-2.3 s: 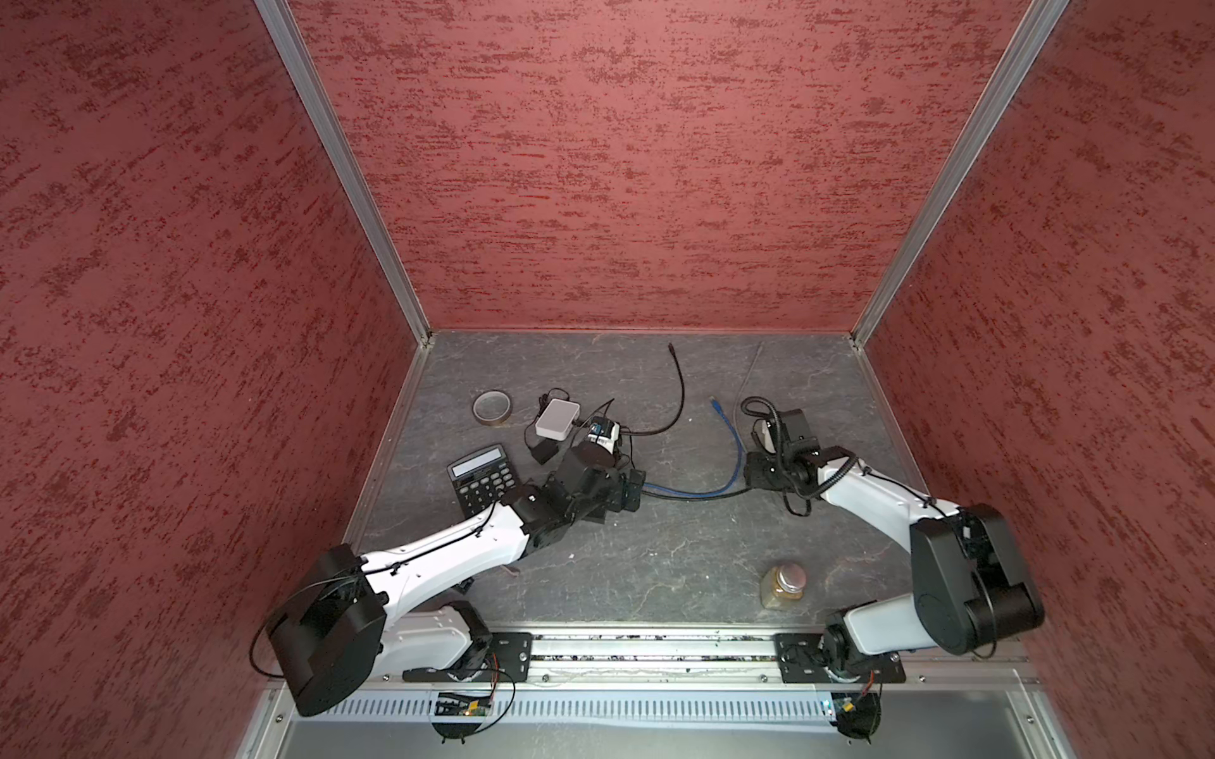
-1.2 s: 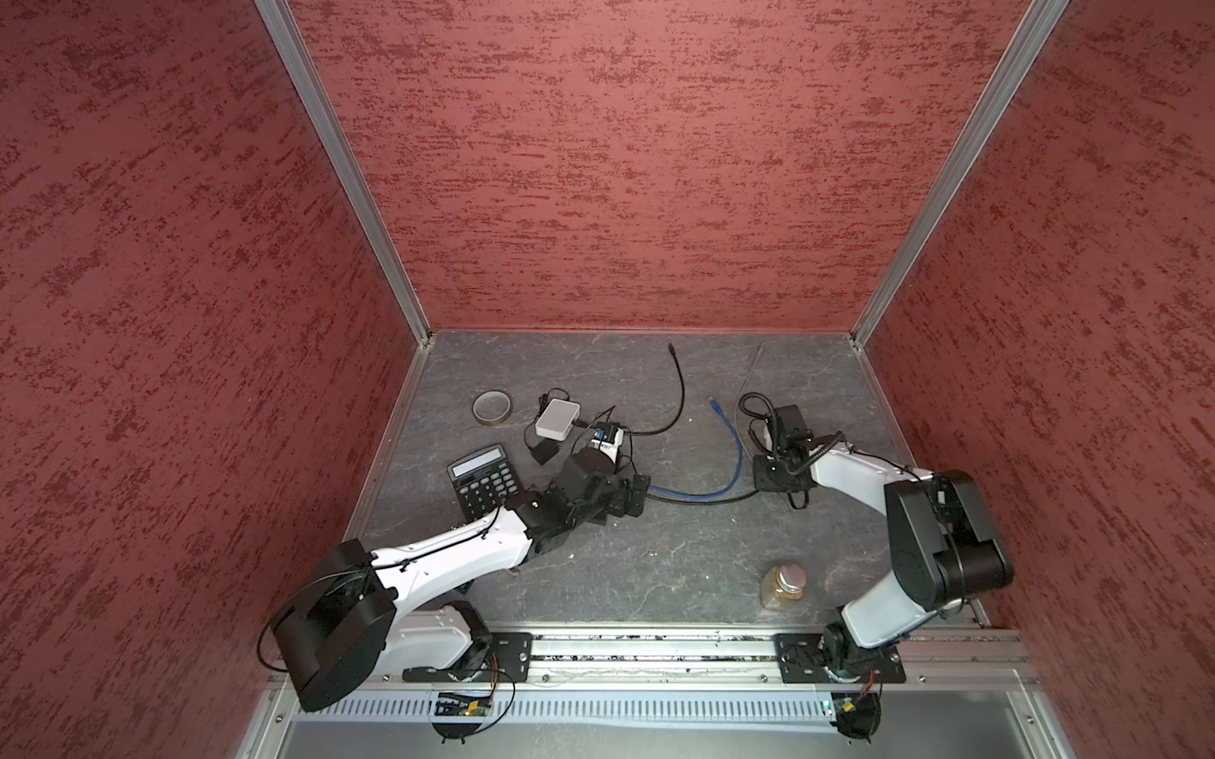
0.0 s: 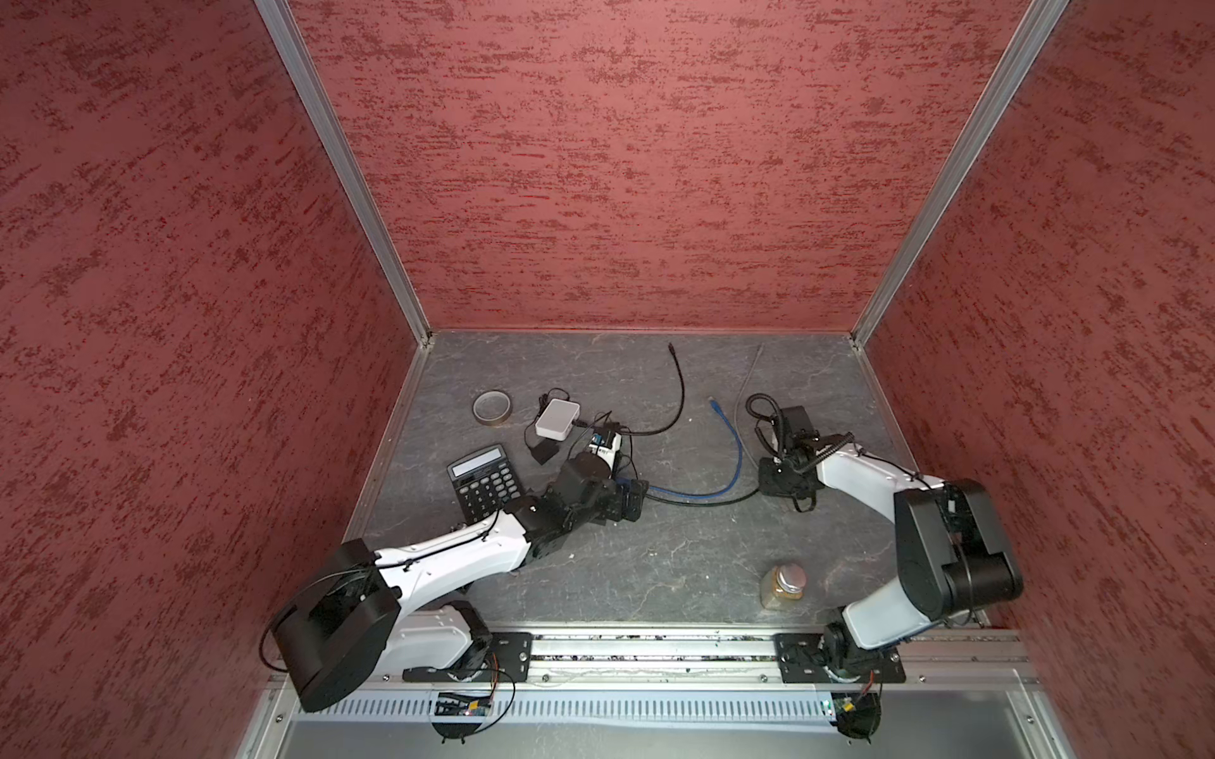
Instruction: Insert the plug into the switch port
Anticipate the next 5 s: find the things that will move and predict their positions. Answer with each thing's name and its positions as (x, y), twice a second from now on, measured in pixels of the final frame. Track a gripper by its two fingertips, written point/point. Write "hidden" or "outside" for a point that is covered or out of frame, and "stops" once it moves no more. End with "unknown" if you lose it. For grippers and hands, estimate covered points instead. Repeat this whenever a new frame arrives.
thin grey cable with plug: (746, 393) (743, 391) (745, 390) (747, 389) (760, 388) (785, 383) (788, 373) (758, 381) (741, 385) stops
robot's left gripper: (603, 473)/(646, 486) (603, 472)/(646, 485) (603, 472)/(646, 485) (601, 475)/(644, 487) (597, 474)/(639, 486) (596, 472)/(639, 483) (596, 472)/(639, 483) (638, 481)/(678, 499) (691, 479)/(728, 500) (720, 470)/(745, 482) (731, 464)/(744, 469)
robot's right gripper: (766, 487)/(782, 489) (762, 475)/(773, 476) (763, 475)/(778, 477) (765, 480)/(779, 482) (768, 477)/(772, 478) (784, 476)/(784, 476) (794, 439)/(795, 439) (760, 440)/(760, 440) (740, 446)/(741, 446) stops

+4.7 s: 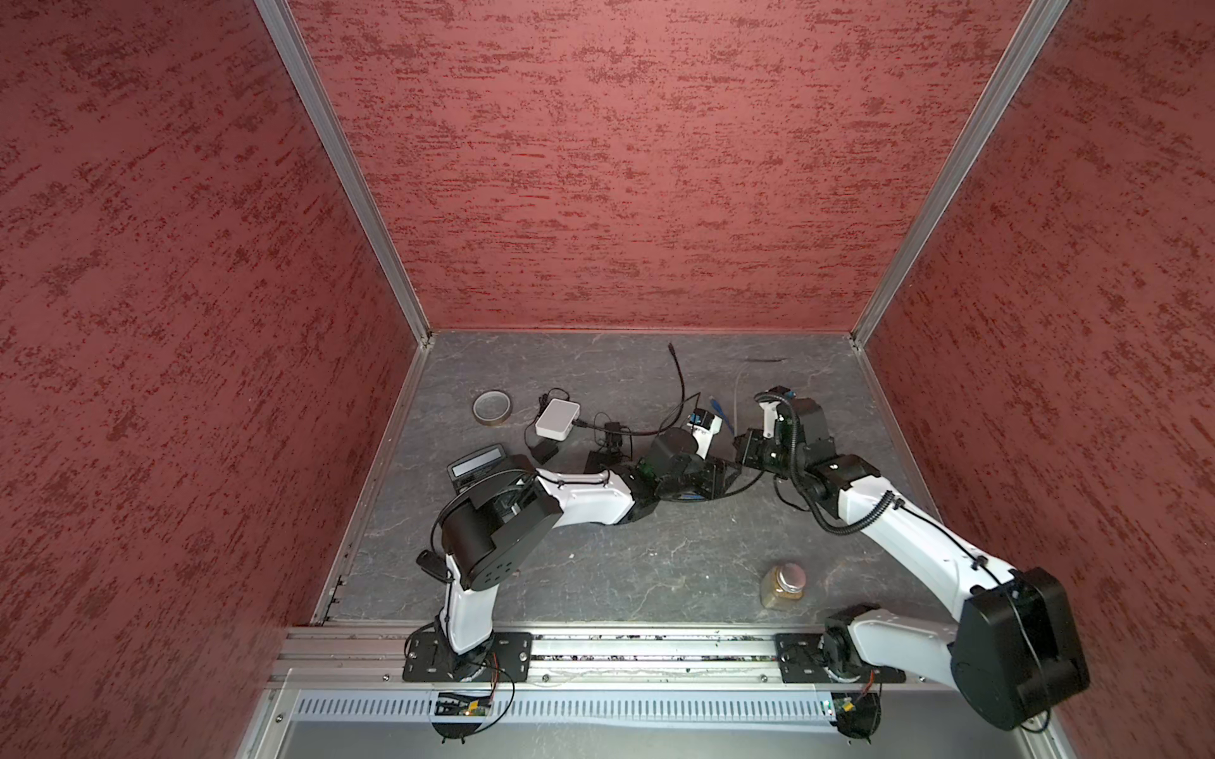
thin grey cable with plug: (735, 385) (735, 387) (731, 388) (712, 402) (704, 433) (708, 454) (714, 461) (718, 467) (723, 469) (732, 468) (735, 468)
robot's left gripper: (723, 463)/(741, 470) (734, 468)/(741, 470) (734, 468)/(737, 469) (691, 469)/(694, 471) (665, 480)/(667, 483) (657, 482)/(659, 486) (654, 476)/(656, 480) (644, 482)/(651, 497) (631, 464)/(655, 504) (572, 436)/(620, 454) (552, 459)/(598, 460)
robot's right gripper: (736, 441)/(736, 442) (732, 441)/(732, 441) (731, 440)/(731, 440) (729, 429)/(740, 428) (716, 402)/(728, 395) (691, 433)/(698, 425) (685, 470)/(691, 461) (683, 476)/(689, 469) (683, 474)/(690, 468) (674, 489)/(679, 476) (666, 507)/(668, 491)

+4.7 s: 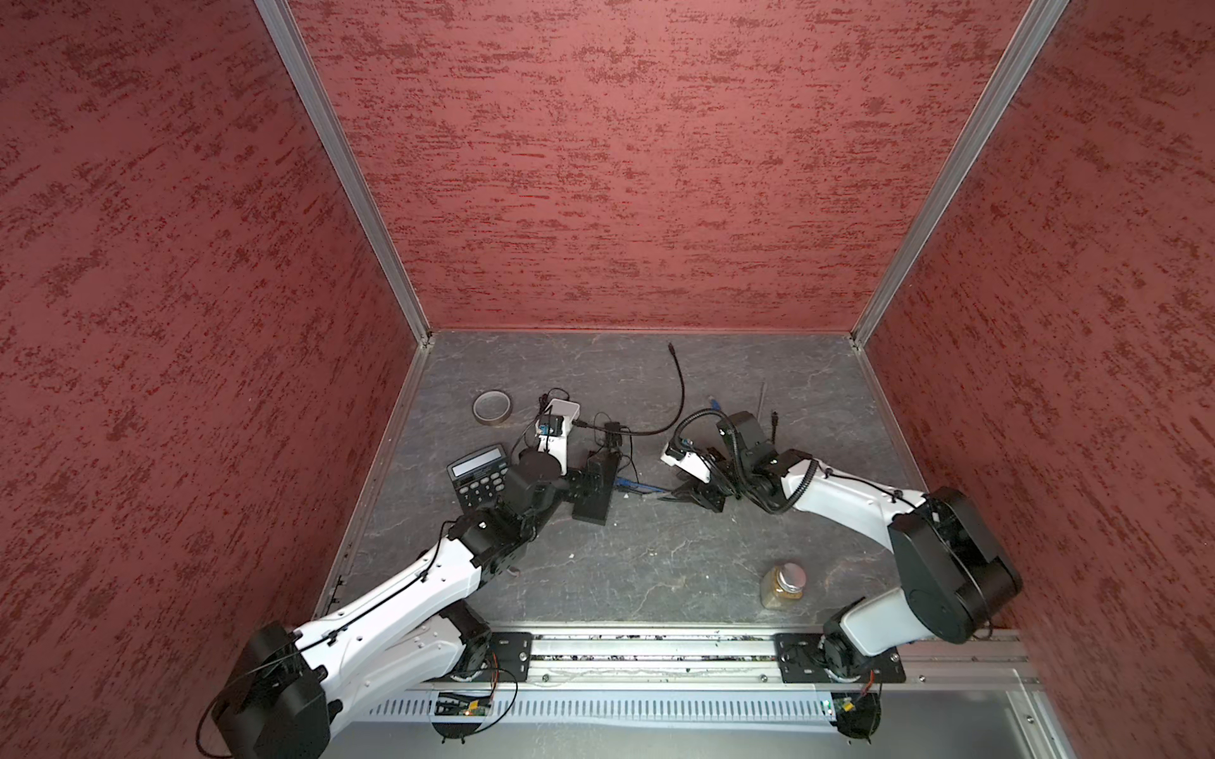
thin grey cable with plug: (737, 467) (734, 468) (733, 470) (733, 472) (733, 475) (729, 480) (721, 490) (715, 498) (712, 504) stops
robot's left gripper: (557, 446)/(605, 455) (555, 465)/(600, 466) (559, 469)/(604, 470) (559, 471)/(603, 471) (558, 471)/(602, 470) (543, 479)/(586, 470) (550, 488)/(591, 477) (566, 481)/(597, 472) (571, 482)/(597, 472) stops
robot's right gripper: (673, 495)/(678, 480) (661, 504)/(663, 489) (661, 504)/(661, 489) (658, 502)/(658, 490) (656, 500)/(656, 494) (653, 490)/(654, 486) (630, 511)/(632, 507) (625, 518)/(627, 514) (619, 522)/(620, 518) stops

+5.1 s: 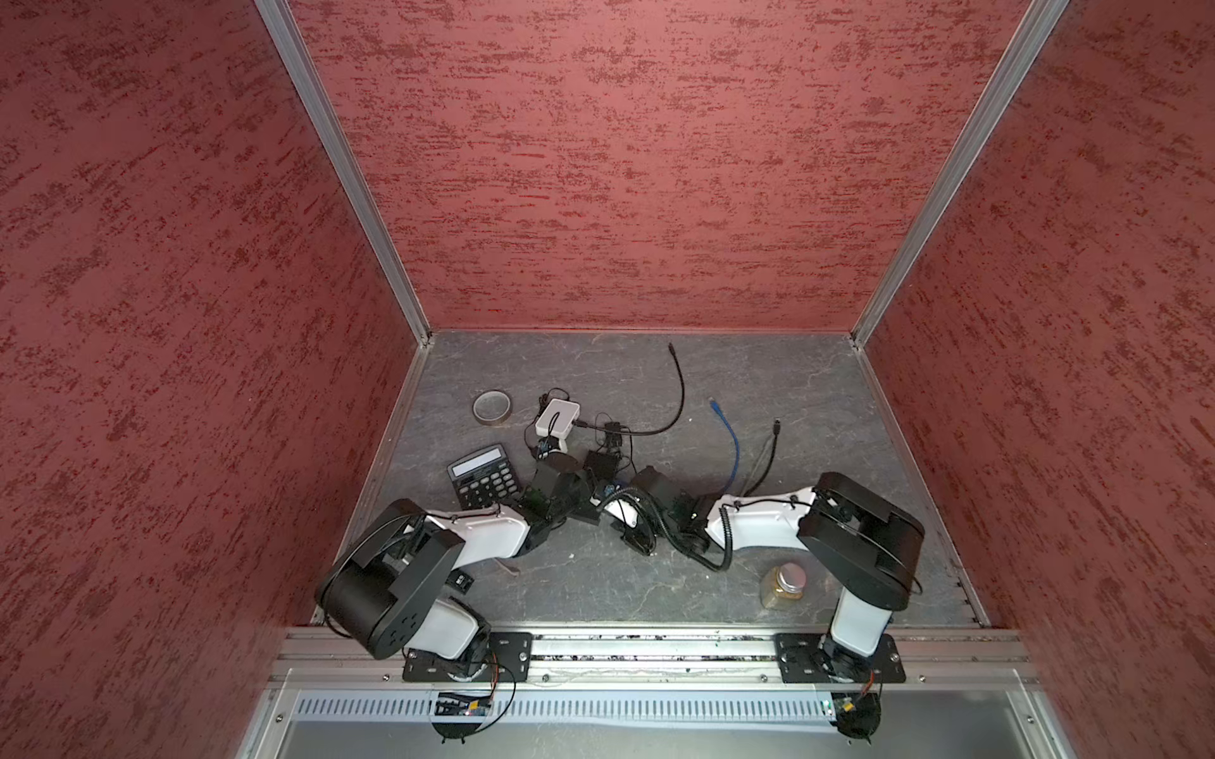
thin grey cable with plug: (708, 509) (708, 509) (708, 509) (709, 509) (711, 510) (712, 515) (708, 525) (705, 531) stops
robot's left gripper: (576, 488)/(602, 479) (580, 484)/(604, 476) (580, 483)/(604, 475) (583, 480)/(607, 474) (582, 479)/(605, 471) (583, 488)/(608, 480) (578, 488)/(617, 476) (569, 483)/(609, 470) (550, 473)/(592, 460) (494, 462)/(541, 448) (451, 462)/(500, 446)
robot's right gripper: (614, 526)/(615, 522) (613, 523)/(615, 519) (613, 523)/(615, 518) (612, 522)/(614, 517) (612, 520)/(613, 516) (615, 526)/(616, 522) (613, 525)/(615, 520) (621, 526)/(623, 521) (619, 516)/(627, 499) (683, 428)/(706, 414) (778, 409)/(827, 406)

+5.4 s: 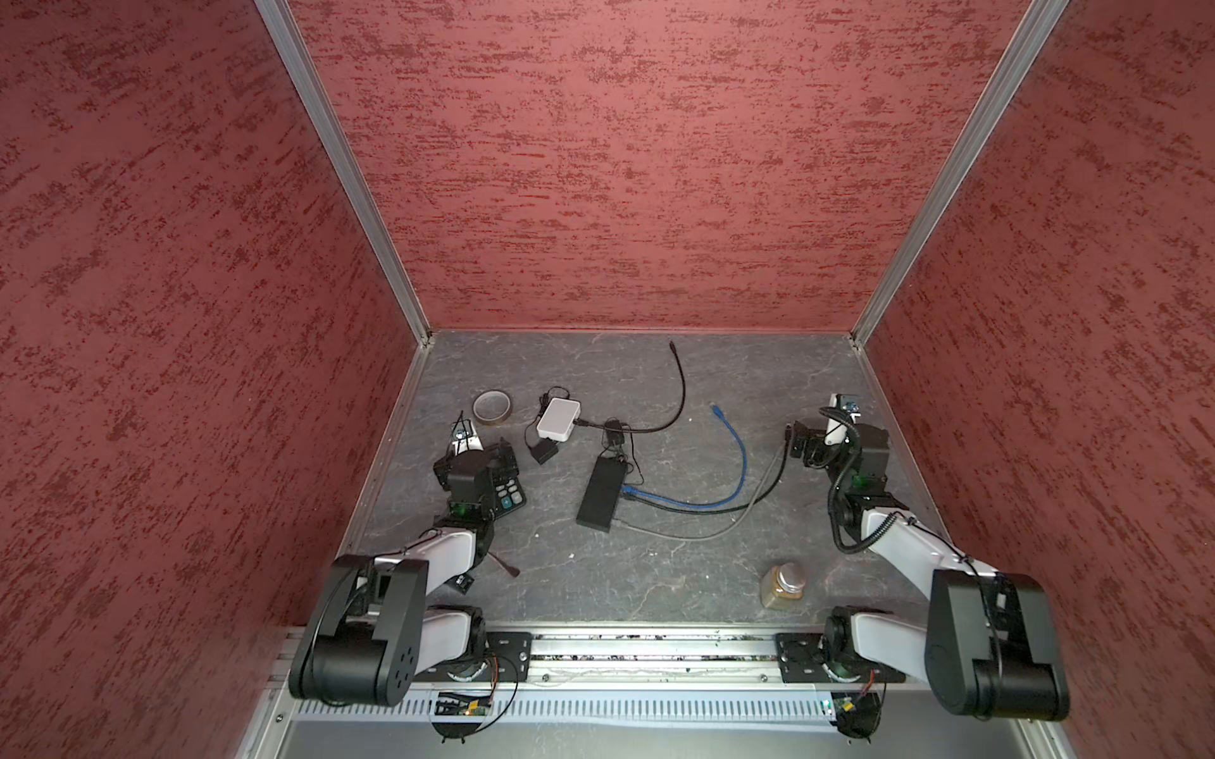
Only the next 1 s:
robot's left gripper: (454, 453)/(501, 441) (467, 430)/(513, 424) (466, 426)/(512, 419)

